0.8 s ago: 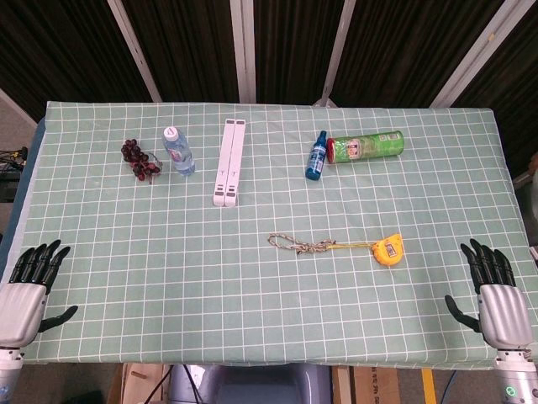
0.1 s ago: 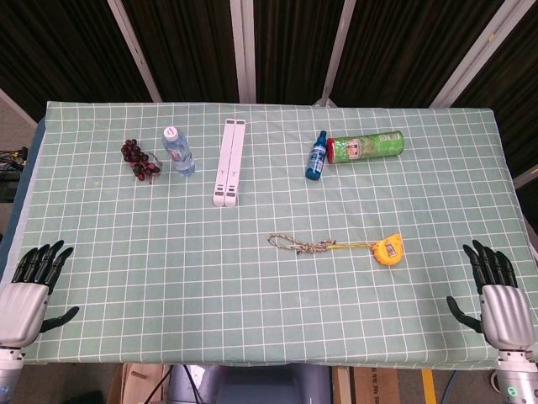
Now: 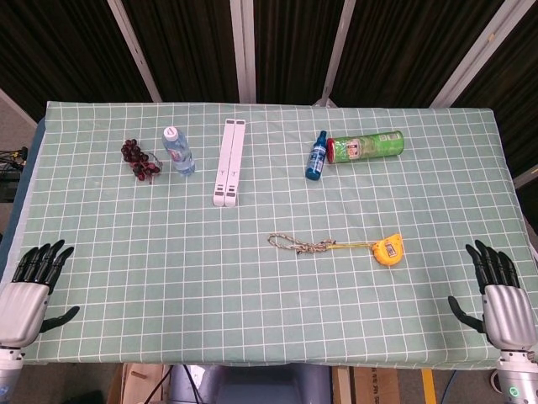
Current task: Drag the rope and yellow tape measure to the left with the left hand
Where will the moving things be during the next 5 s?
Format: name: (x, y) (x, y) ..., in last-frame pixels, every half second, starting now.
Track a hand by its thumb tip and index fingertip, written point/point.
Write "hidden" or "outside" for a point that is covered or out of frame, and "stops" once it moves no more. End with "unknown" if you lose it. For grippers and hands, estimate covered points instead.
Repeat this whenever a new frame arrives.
yellow tape measure: (385, 250) (385, 250) (385, 250) (385, 250) (385, 250) (385, 250) (385, 250) (385, 250) (385, 250) (368, 247) (318, 241)
braided rope loop: (301, 245) (301, 245) (301, 245) (301, 245) (301, 245) (301, 245) (301, 245) (301, 245) (308, 242) (299, 224) (253, 215)
left robot hand: (79, 307)/(73, 247) (113, 284)/(123, 235) (182, 260)/(197, 225) (239, 248)/(254, 224) (261, 253)/(274, 232) (272, 251)/(284, 237) (277, 246)/(286, 238) (280, 242)/(285, 237) (287, 231)/(290, 228) (274, 213)/(278, 208) (224, 206)/(227, 201)

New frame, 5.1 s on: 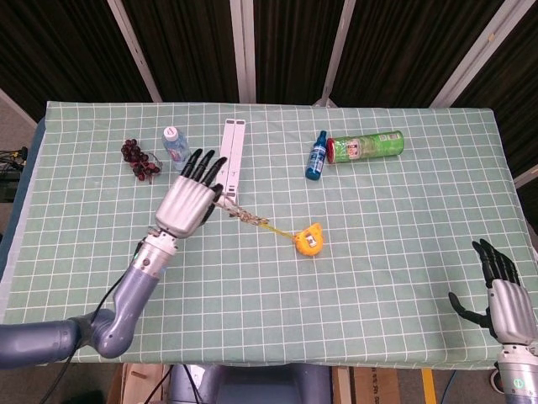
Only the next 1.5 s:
yellow tape measure: (307, 240) (231, 239) (182, 240) (167, 241)
braided rope loop: (242, 214) (157, 219) (99, 221) (87, 242)
left robot hand: (212, 205)/(215, 200) (124, 211)/(127, 207) (62, 215)/(64, 211) (50, 249)/(48, 205)

